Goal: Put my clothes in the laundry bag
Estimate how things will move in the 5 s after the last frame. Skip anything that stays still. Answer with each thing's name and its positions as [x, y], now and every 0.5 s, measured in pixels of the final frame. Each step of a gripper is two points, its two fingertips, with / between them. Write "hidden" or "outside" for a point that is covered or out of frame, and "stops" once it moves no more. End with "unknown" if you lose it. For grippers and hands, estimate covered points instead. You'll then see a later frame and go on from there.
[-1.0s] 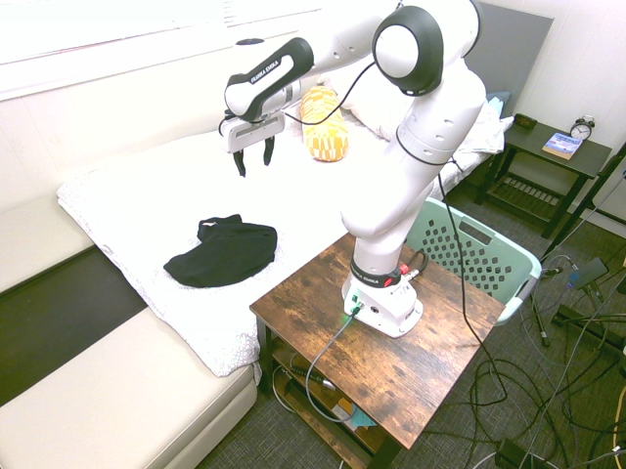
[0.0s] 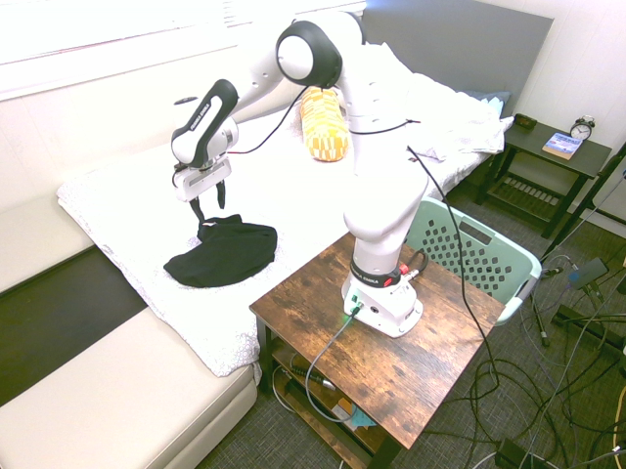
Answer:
black garment: [224, 254] [224, 254] [224, 255] [224, 255] [224, 255] [227, 253] [237, 221] [290, 187] [389, 159] [461, 158] [471, 196]
robot gripper: [202, 221]/[222, 208] [203, 233]/[222, 220] [203, 245]/[221, 232] [205, 254]/[220, 242] [210, 248]/[215, 244] [217, 228]/[222, 225] [236, 165]/[242, 162] [298, 104]/[305, 101] [406, 58]/[412, 55] [482, 52]/[488, 49] [489, 109]/[500, 105]

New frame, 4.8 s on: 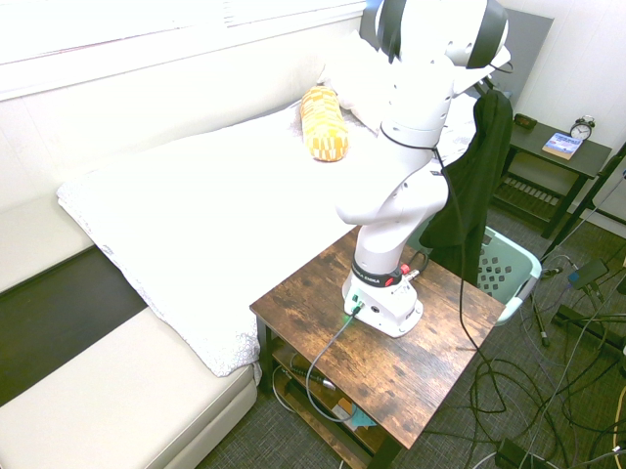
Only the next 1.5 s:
black garment: [471, 191] [471, 203] [457, 205] [427, 268]
robot gripper: [488, 99]/[495, 95] [490, 123]/[507, 120] [482, 126]/[501, 117] [420, 114]/[441, 105]

